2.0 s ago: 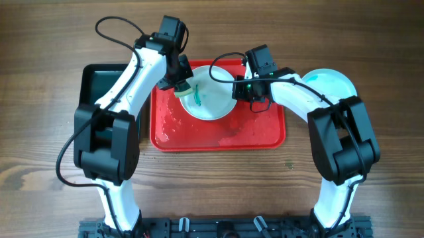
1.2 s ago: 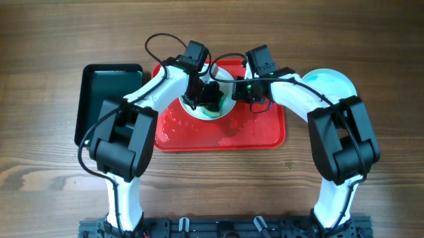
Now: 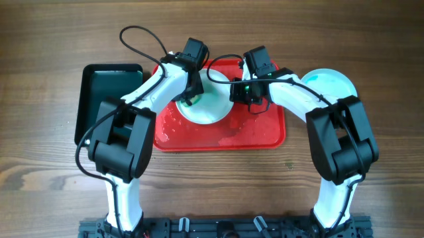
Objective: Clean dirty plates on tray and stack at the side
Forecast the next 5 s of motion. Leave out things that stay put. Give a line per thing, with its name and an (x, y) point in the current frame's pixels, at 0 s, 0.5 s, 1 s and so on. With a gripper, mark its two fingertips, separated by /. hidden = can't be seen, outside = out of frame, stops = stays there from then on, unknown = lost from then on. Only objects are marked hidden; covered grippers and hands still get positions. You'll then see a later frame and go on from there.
white plate: (205, 97) (205, 97) (215, 93) (256, 77) (257, 72) (255, 74) (247, 93) (282, 95) (318, 96) (326, 96) (327, 95)
green and yellow sponge: (192, 97) (205, 94) (173, 73) (172, 80) (172, 80) (172, 80) (168, 80) (147, 83) (126, 85) (125, 98) (127, 101)
robot's left gripper: (185, 94)/(185, 94) (207, 90)/(207, 90) (167, 55)/(167, 55) (170, 74)/(170, 74) (170, 73)/(170, 72) (170, 73)/(170, 73) (170, 72)/(170, 72) (170, 71)/(170, 71) (133, 75)/(133, 75) (118, 99)/(132, 97) (95, 68)/(131, 61)
robot's right gripper: (232, 97)/(232, 97) (232, 97)/(232, 97) (240, 99)/(240, 99) (282, 74)/(282, 74) (281, 63)/(281, 63) (270, 69)/(270, 69) (282, 86)/(283, 86) (364, 106)/(365, 106) (305, 85)/(322, 92) (255, 86)/(274, 87) (263, 73)/(290, 71)

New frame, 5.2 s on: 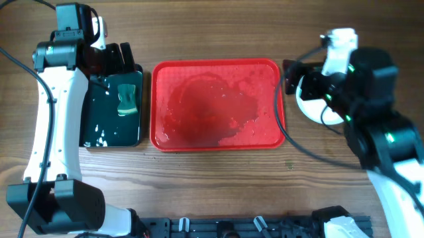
robot's left gripper: (96, 69)/(131, 62) (96, 69)/(131, 62) (96, 69)/(131, 62) (96, 69)/(131, 62) (96, 69)/(131, 62) (66, 43)/(109, 36) (90, 117)/(127, 112) (99, 129)/(134, 124) (105, 128)/(139, 124) stops
robot's right gripper: (284, 62)/(322, 59) (302, 74)/(345, 71) (300, 123)/(335, 120) stops

